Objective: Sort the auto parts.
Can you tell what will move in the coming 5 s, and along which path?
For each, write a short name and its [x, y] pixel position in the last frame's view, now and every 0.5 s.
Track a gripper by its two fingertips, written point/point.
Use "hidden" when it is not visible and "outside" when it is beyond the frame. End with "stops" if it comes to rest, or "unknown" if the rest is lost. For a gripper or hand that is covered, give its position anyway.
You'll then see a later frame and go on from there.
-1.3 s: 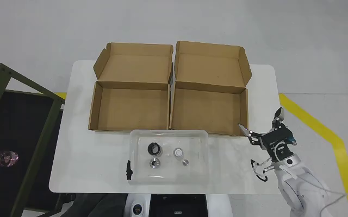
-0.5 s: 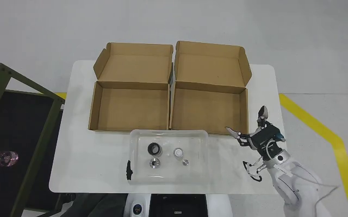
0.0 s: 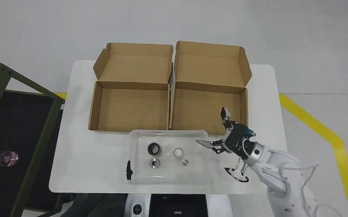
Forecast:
small white bottle: [178, 154] [178, 154] [178, 154] [178, 154] [178, 154] [178, 154] [173, 150] [168, 138] [171, 122] [178, 111] [184, 104]
robot's right gripper: [196, 143]/[218, 109] [177, 164]/[188, 122] [170, 178]/[173, 134] [171, 179]/[172, 139] [175, 174]/[177, 137] [173, 163]/[174, 145] [167, 154]/[168, 143] [162, 145]/[164, 133] [164, 130]/[167, 117] [172, 116]/[175, 104] [181, 105]/[184, 96]

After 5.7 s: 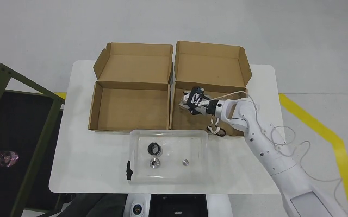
small shiny metal part: [185, 162] [185, 162] [185, 162] [185, 162] hidden hidden [185, 162] [185, 162] [185, 163] [178, 157] [174, 149]
robot's right gripper: [180, 104]/[183, 96] [179, 106]/[193, 78] [174, 123]/[187, 85] [172, 154]/[178, 113] [177, 173]/[177, 133] [182, 181]/[177, 142] [186, 181]/[179, 144] [185, 175]/[179, 149] [183, 167]/[181, 159] [177, 161]/[176, 156] [172, 152]/[172, 146]

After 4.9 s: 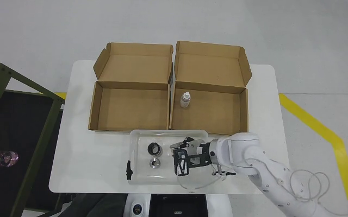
small shiny metal part: [174, 151] [173, 140] [177, 129] [186, 119] [195, 113] [199, 110] hidden hidden [201, 106] hidden hidden
robot's right gripper: [173, 154]/[172, 148] [171, 143]/[171, 137] [174, 132]/[174, 126] [182, 122]/[183, 116] [190, 115]/[192, 110] [193, 113]/[194, 108] [197, 108]/[198, 103] [195, 112]/[198, 99] [195, 104]/[201, 87] [177, 122]/[181, 100] [159, 140]/[160, 118]

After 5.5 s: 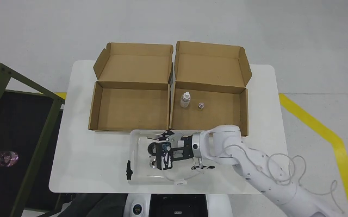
black cylindrical bearing: [155, 149] [155, 149] [155, 149] [155, 149] [155, 149] [154, 150] [150, 146] [147, 139] [145, 128] [147, 115] [149, 106]
robot's right gripper: [151, 158]/[150, 136] [152, 163]/[150, 139] [152, 162]/[150, 138] [151, 159]/[149, 140] [151, 160]/[150, 140] [151, 158]/[150, 142] [148, 156]/[147, 140] [142, 149]/[143, 131] [141, 138]/[142, 119] [142, 123]/[144, 105] [144, 113]/[147, 97]

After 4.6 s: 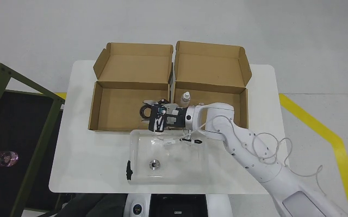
black cylindrical bearing: [147, 112] [149, 104] [151, 100] [154, 99] hidden hidden hidden hidden [156, 99] stops
robot's right gripper: [143, 121]/[145, 103] [144, 112]/[147, 96] [146, 108]/[149, 93] [149, 106]/[152, 92] [149, 110]/[153, 89] [140, 106]/[144, 82] [139, 128]/[141, 100] [138, 158]/[136, 130] [144, 169]/[142, 143] [149, 176]/[146, 151] [152, 176]/[148, 154]

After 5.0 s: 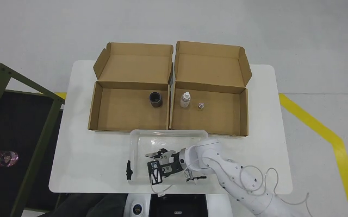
silver metal ring: [155, 165] [154, 165] [151, 161] [146, 152] [143, 142] [145, 126] [144, 116] [145, 113] hidden hidden hidden
robot's right gripper: [152, 176]/[148, 154] [151, 174]/[149, 159] [148, 167]/[146, 157] [142, 159]/[141, 147] [138, 149]/[138, 137] [140, 133]/[141, 121] [139, 122]/[140, 111] [140, 119]/[140, 109] [142, 121]/[142, 112] [146, 121]/[145, 112] [147, 121]/[146, 113]

